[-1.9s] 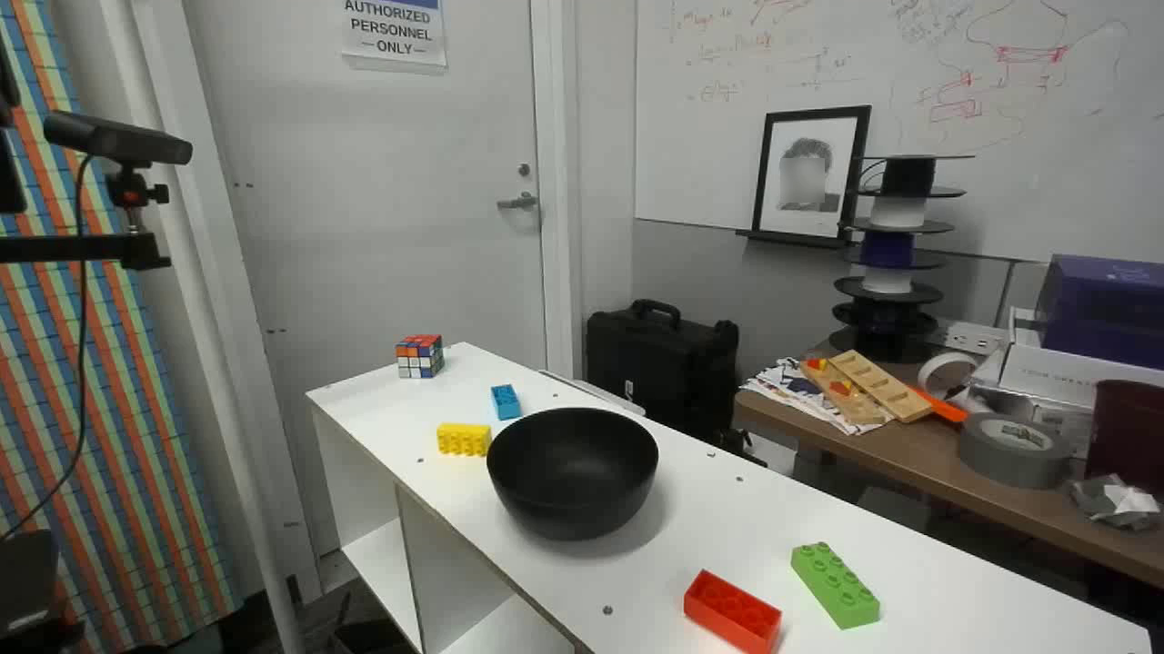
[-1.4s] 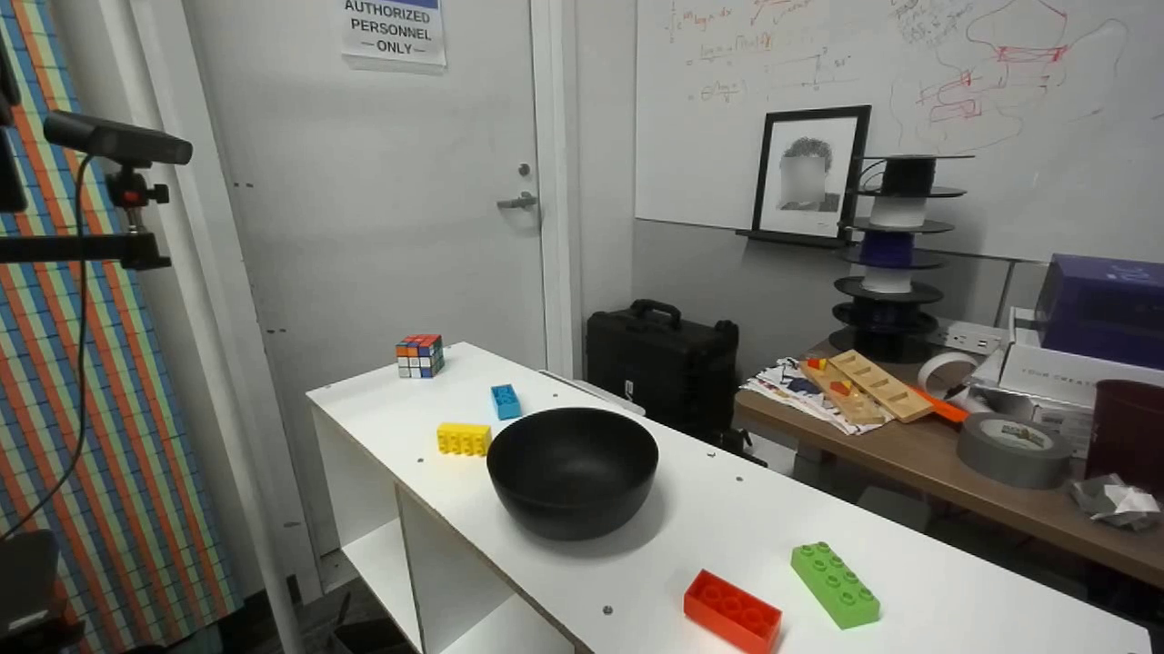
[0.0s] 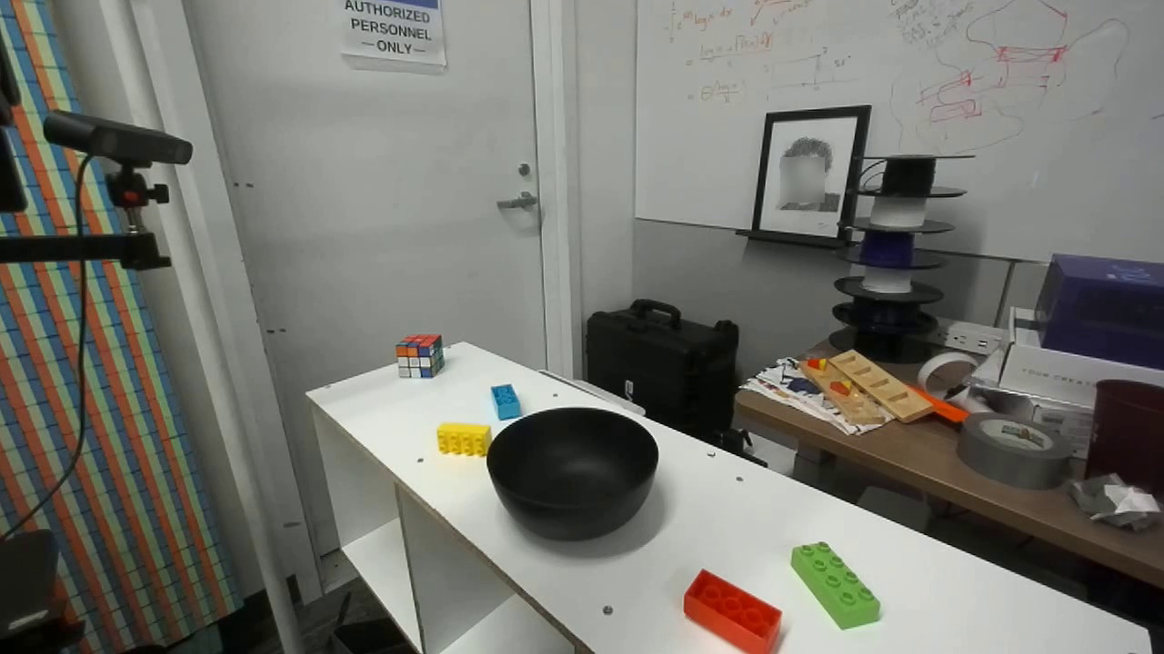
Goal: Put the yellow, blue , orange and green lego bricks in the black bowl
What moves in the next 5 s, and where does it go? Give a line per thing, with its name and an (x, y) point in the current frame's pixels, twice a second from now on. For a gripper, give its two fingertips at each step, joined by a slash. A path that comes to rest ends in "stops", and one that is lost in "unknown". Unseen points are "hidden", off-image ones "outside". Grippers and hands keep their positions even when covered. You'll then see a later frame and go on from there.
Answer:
gripper: outside outside outside outside (148, 269)/(161, 217) (322, 359)/(314, 311) (389, 408)/(372, 367) (446, 426)/(423, 391) (473, 434)/(449, 400) (483, 462)/(462, 426) (478, 460)/(469, 445)

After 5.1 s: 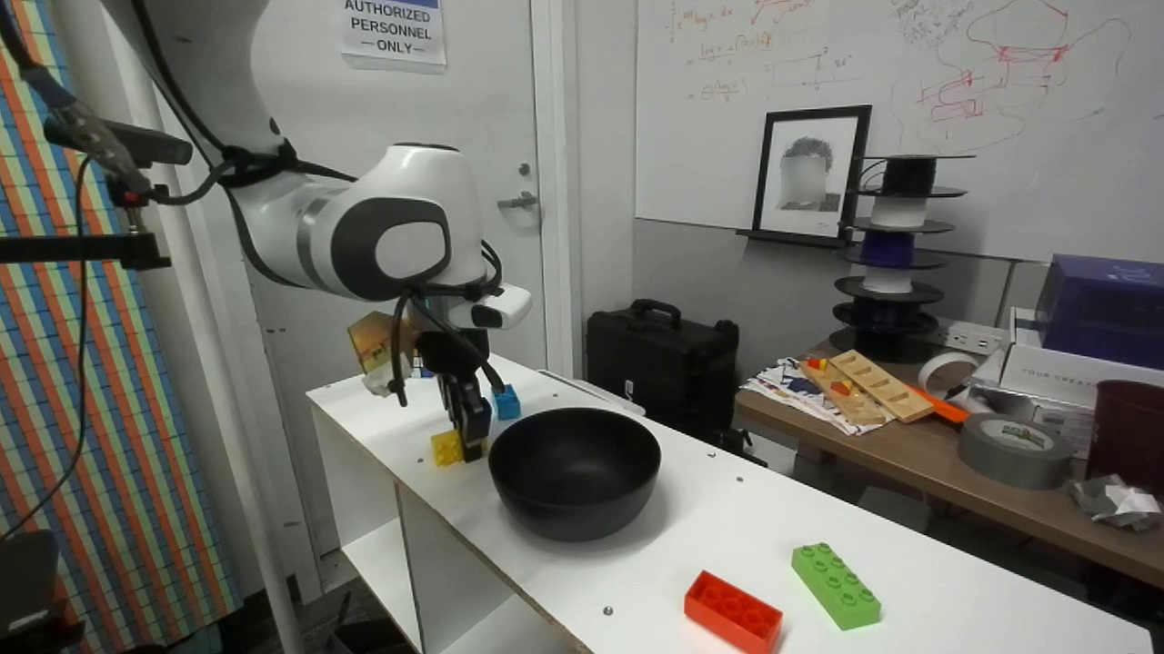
yellow lego brick: (458, 445) (455, 405) (505, 356) (538, 369) (543, 417) (548, 465) (549, 481) stops
gripper: (472, 457)/(465, 447) (458, 420)/(451, 410) (536, 362)/(530, 349) (553, 381)/(538, 352) (557, 382)/(530, 342) (446, 352)/(408, 329) (385, 328)/(339, 317) (391, 331)/(343, 321) (440, 371)/(375, 378) (481, 365)/(415, 384) (527, 356)/(463, 377)

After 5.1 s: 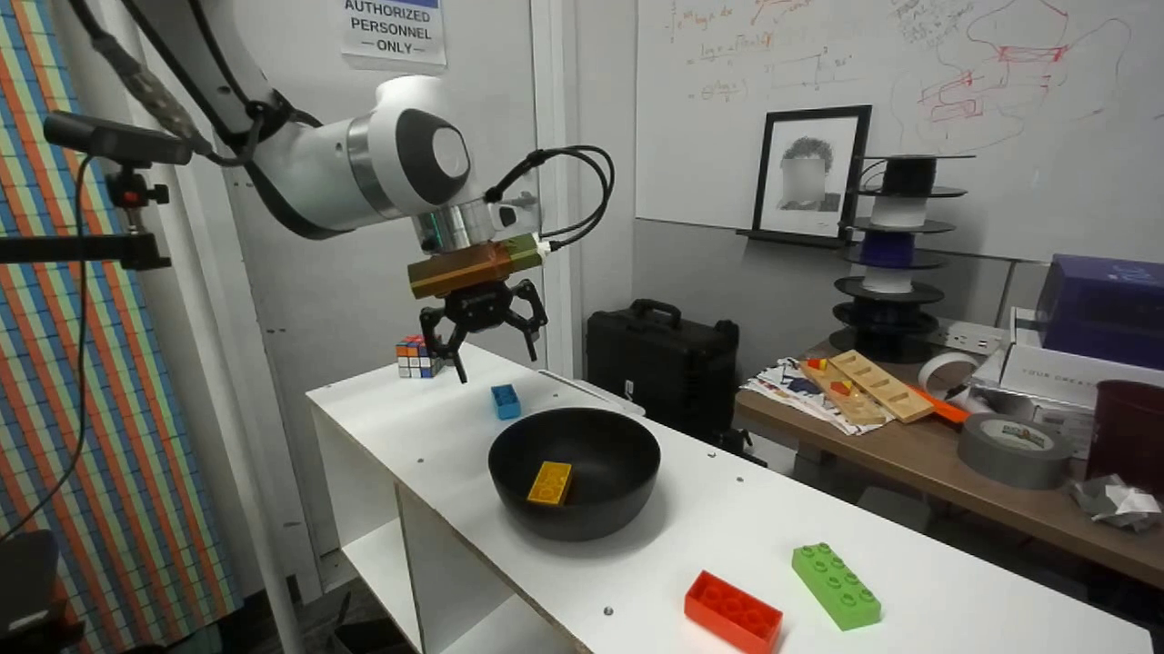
blue lego brick: (506, 401) (506, 401) (506, 401) (506, 403) (521, 376) (540, 342) (559, 308) (574, 371) (587, 449) (593, 483) (591, 483)
gripper: (530, 359)/(467, 379) (531, 381)/(470, 399) (536, 401)/(476, 418) (525, 416)/(495, 424) (519, 411)/(497, 417) (539, 349)/(516, 355) (574, 321)/(547, 324) (609, 391)/(580, 389) (576, 476)/(552, 468) (559, 447)/(521, 430) (614, 434)/(586, 400)

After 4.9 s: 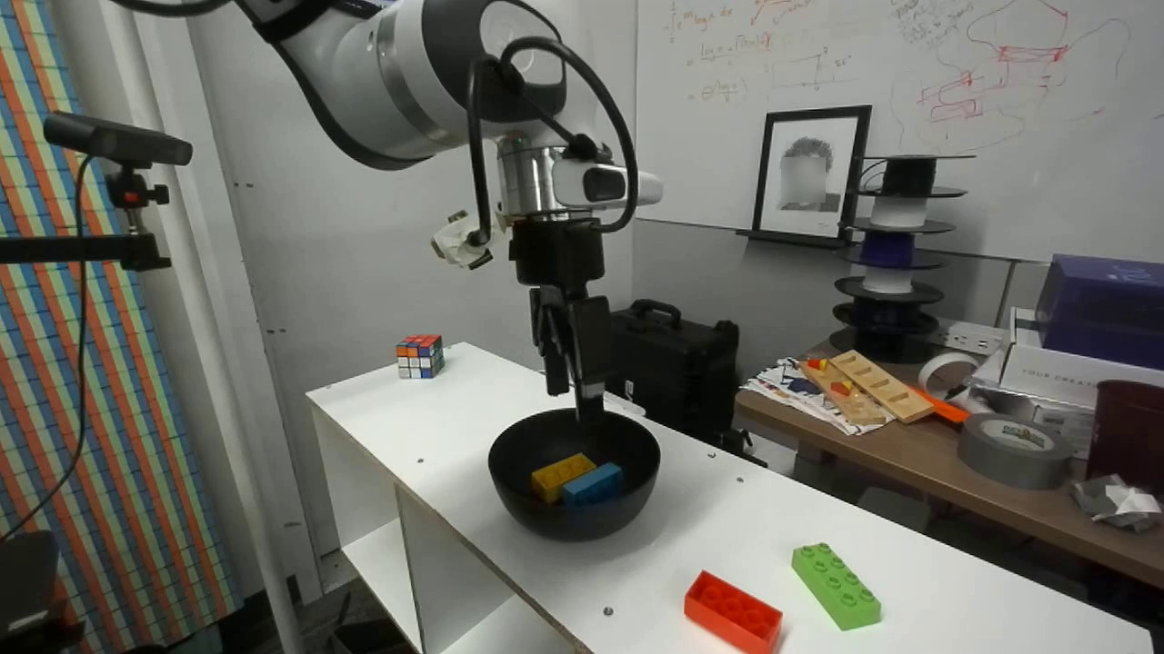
orange lego brick: (733, 612) (733, 612) (733, 612) (733, 612) (733, 612) (733, 612) (731, 617) (736, 599) (735, 587) (677, 535) (611, 477)
gripper: (593, 423)/(561, 396) (689, 494)/(672, 429) (725, 517)/(740, 445) (702, 569)/(742, 504) (703, 612)/(748, 545) (690, 648)/(726, 578) outside/(742, 610) (760, 629)/(763, 598) (759, 617)/(762, 586) (740, 492)/(744, 466) (621, 376)/(623, 358)

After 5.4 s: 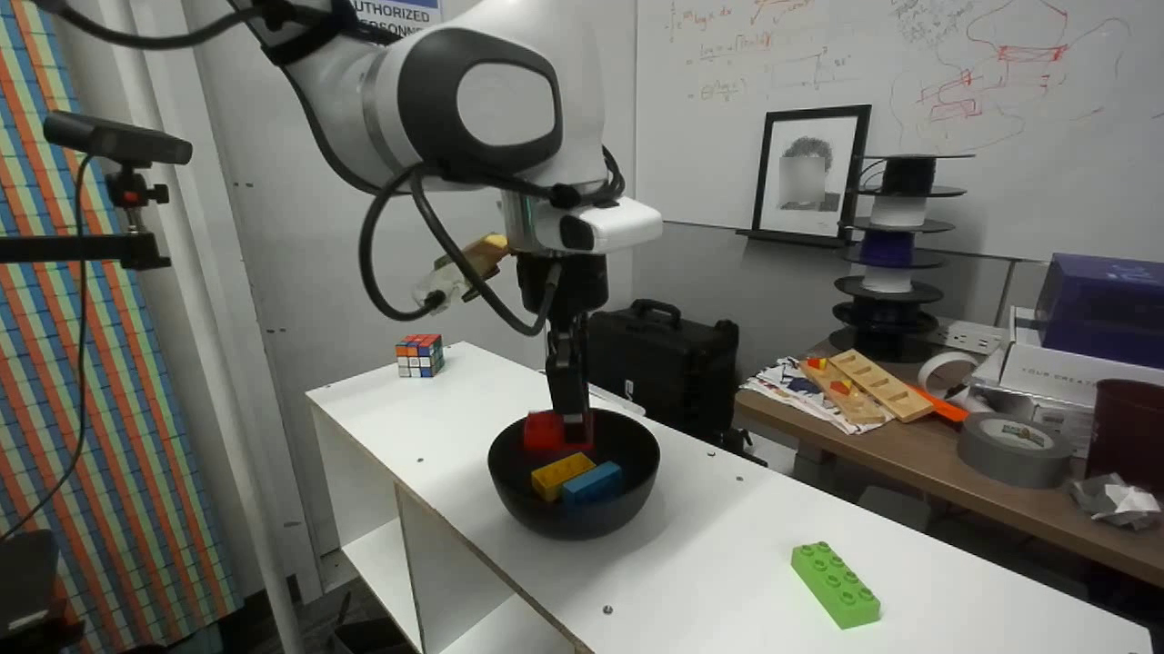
orange lego brick: (558, 431) (547, 488) stops
green lego brick: (835, 583) (835, 583) (835, 583) (835, 583) (835, 583) (835, 583) (835, 583) (830, 565) (766, 462) (644, 378) (542, 374)
gripper: (578, 440)/(580, 418) (606, 441)/(607, 392) (718, 479)/(744, 407) (778, 532)/(833, 462) (789, 574)/(855, 515) (800, 595)/(871, 544) (789, 612)/(853, 566) (810, 586)/(837, 566) (750, 493)/(770, 472) (623, 373)/(636, 351) (513, 393)/(528, 373)

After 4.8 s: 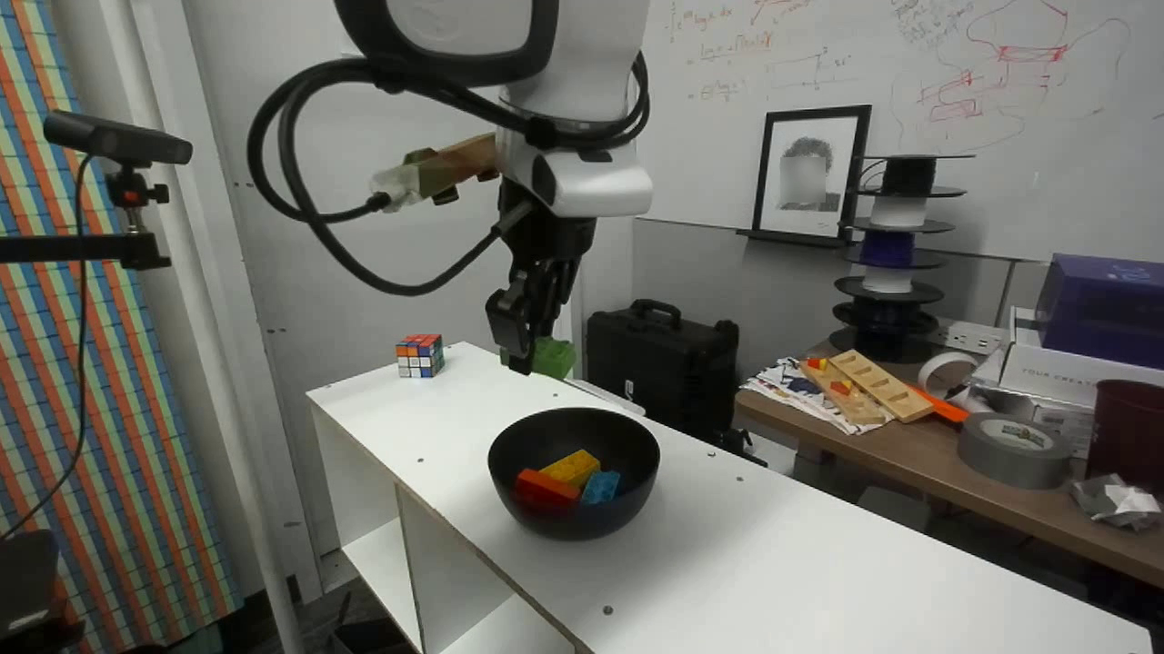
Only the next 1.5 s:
green lego brick: (540, 354) (544, 404) (583, 452) (589, 452)
gripper: (523, 372)/(538, 353) (522, 418)/(536, 396) (545, 395)/(554, 349) (415, 307)/(414, 280)

